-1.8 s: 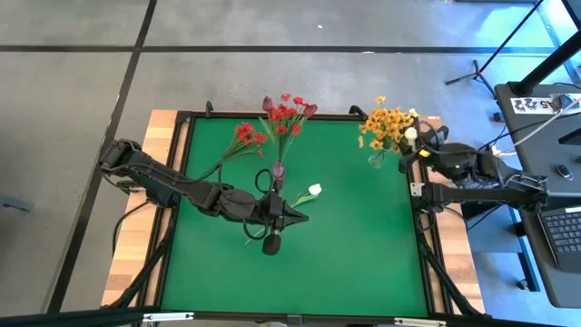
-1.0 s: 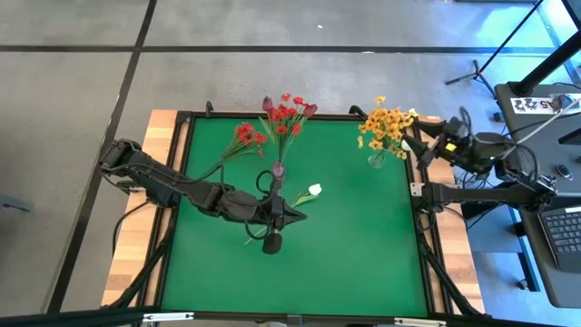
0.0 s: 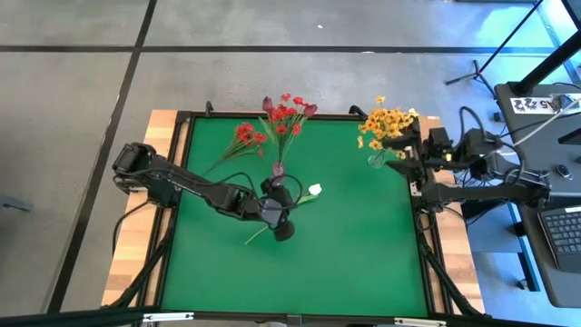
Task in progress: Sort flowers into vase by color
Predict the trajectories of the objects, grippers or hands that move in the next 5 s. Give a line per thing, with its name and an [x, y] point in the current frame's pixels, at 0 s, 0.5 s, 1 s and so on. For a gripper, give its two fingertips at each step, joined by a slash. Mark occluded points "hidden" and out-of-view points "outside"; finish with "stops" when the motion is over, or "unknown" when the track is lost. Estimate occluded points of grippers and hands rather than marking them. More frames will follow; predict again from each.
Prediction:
white tulip: [287, 212] [287, 212] [287, 212] [287, 211] [287, 210] [288, 206] [304, 205] [318, 208] stops
robot's left gripper: [297, 205]/[297, 206] [292, 202]/[292, 203] [287, 207]/[291, 215] [283, 207]/[287, 215] [283, 207]/[287, 213] [285, 209]/[285, 209] [300, 202]/[300, 202] [316, 213]/[316, 213] stops
robot's right gripper: [385, 161]/[380, 143] [360, 182]/[359, 162] [342, 218]/[342, 197] [339, 238]/[340, 217] [340, 238]/[341, 217] [340, 236]/[342, 216] [338, 230]/[342, 210] [328, 220]/[330, 199] [317, 221]/[316, 200] [316, 213]/[316, 207] [316, 210]/[316, 209]

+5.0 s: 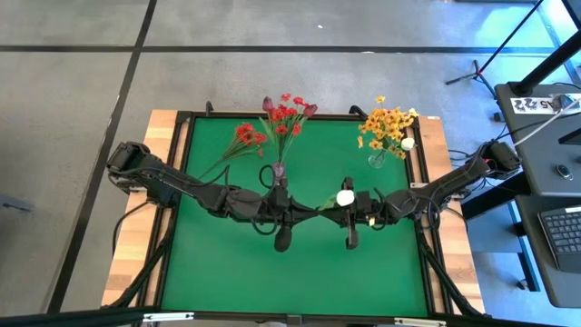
white tulip: [320, 210] [332, 200] [365, 164] [397, 126] [415, 109] [429, 109] [437, 115] [422, 129] [416, 135] [413, 138] [408, 143]
robot's left gripper: [316, 213]/[316, 214] [309, 207]/[310, 217] [301, 204]/[303, 214] [300, 204]/[302, 213] [300, 204]/[302, 213] [298, 205]/[301, 214] [298, 204]/[301, 213] stops
robot's right gripper: [316, 210]/[316, 209] [329, 199]/[329, 199] [360, 168]/[361, 167] [394, 121]/[394, 120] [418, 98]/[418, 98] [425, 110]/[425, 110] [436, 115]/[436, 115] [420, 129]/[420, 129] [418, 135]/[418, 135] [415, 138]/[415, 138] [406, 146]/[406, 146]

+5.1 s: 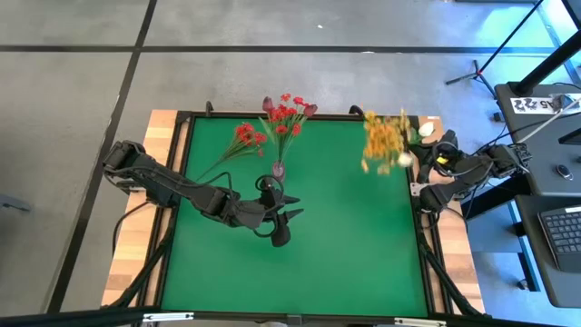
white tulip: [407, 144] [408, 143] [409, 143] [400, 153] [370, 192] [353, 208] [348, 219] stops
white tulip: [391, 158] [405, 171] hidden hidden hidden hidden hidden hidden hidden hidden hidden
yellow flower bunch: [383, 144] [409, 170] [405, 164] stops
robot's left gripper: [300, 201]/[303, 210] [300, 199]/[303, 208] [301, 198]/[304, 206] [311, 181]/[313, 189] [310, 181]/[312, 189] [309, 183]/[311, 191] [305, 189]/[307, 197] [305, 195]/[306, 204] [305, 201]/[305, 209] [301, 207]/[302, 215] [301, 207]/[302, 215]
robot's right gripper: [407, 145]/[407, 145] [409, 140]/[409, 140] [408, 140]/[408, 140] [397, 154]/[397, 153] [369, 195]/[369, 194] [348, 215]/[348, 213] [341, 222]/[344, 214] [359, 187]/[364, 175] [362, 164]/[367, 154] [368, 163]/[372, 153] [368, 166]/[371, 157]

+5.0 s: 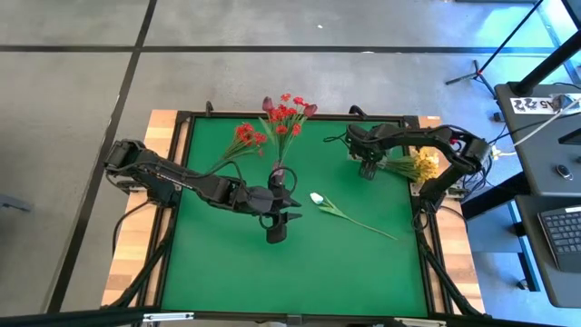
clear glass vase: [367, 159] [357, 164] [356, 168] [355, 170] [355, 170] [355, 170] [355, 168] [354, 167] [352, 166] [347, 171] [333, 179]
yellow flower bunch: [403, 164] [399, 166] [399, 168] [399, 169] [399, 169] [399, 169] [399, 168] [395, 169] [391, 169] [384, 172] [369, 177]
robot's left gripper: [301, 207]/[302, 215] [301, 207]/[302, 215] [301, 207]/[302, 215] [300, 207]/[301, 215] [298, 209]/[299, 218] [298, 209]/[299, 217] [297, 210]/[298, 219] [297, 210]/[297, 219] [297, 209]/[298, 218] [297, 198]/[298, 206] [296, 196]/[298, 203]
robot's right gripper: [368, 166]/[371, 157] [357, 172]/[359, 163] [358, 179]/[361, 166] [359, 175]/[362, 160] [379, 176]/[383, 160] [389, 180]/[391, 164] [392, 180]/[395, 165] [389, 172]/[389, 170] [381, 168]/[381, 167] [369, 173]/[369, 172] [352, 178]/[352, 177]

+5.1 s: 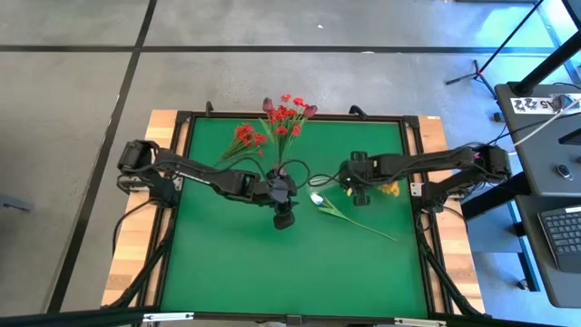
white tulip: hidden hidden [396, 161] [396, 161] [396, 161] [397, 162] [398, 163] [399, 162] [397, 159] [382, 175] [357, 222]
yellow flower bunch: [366, 178] [361, 185] stops
robot's right gripper: [350, 180]/[350, 179] [346, 189]/[346, 185] [353, 197]/[352, 182] [367, 172]/[369, 158] [387, 165]/[390, 155] [392, 164]/[396, 155] [393, 163]/[395, 158] [397, 159]/[397, 158] [392, 154]/[392, 154] [376, 173]/[376, 173] [357, 220]/[357, 220]

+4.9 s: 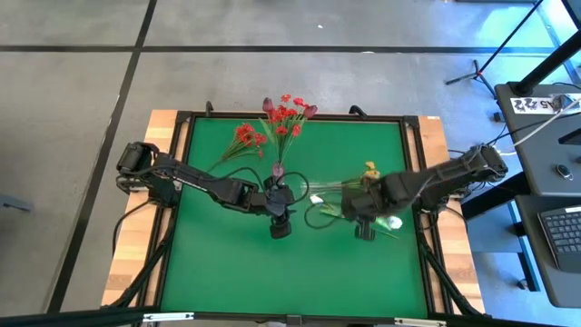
white tulip: [350, 219] [350, 219] [350, 219] [350, 219] [350, 219] [349, 244] [349, 251] stops
white tulip: [358, 215] [355, 238] [355, 242] [355, 242] [355, 242] [357, 255] [358, 260] stops
robot's left gripper: [294, 204]/[296, 212] [296, 204]/[298, 212] [297, 203]/[298, 211] [297, 203]/[299, 211] [297, 203]/[299, 211] [298, 202]/[299, 210] [304, 194]/[306, 202] [307, 181]/[310, 193] [309, 179]/[312, 191] [310, 182]/[312, 194] [308, 191]/[310, 204]
robot's right gripper: [357, 213]/[357, 213] [353, 238]/[353, 238] [348, 247]/[348, 241] [342, 223]/[344, 214] [347, 213]/[347, 212] [347, 243]/[347, 243] [348, 235]/[348, 234] [354, 206]/[354, 206] [360, 198]/[360, 198] [340, 183]/[340, 183] [333, 185]/[333, 185]

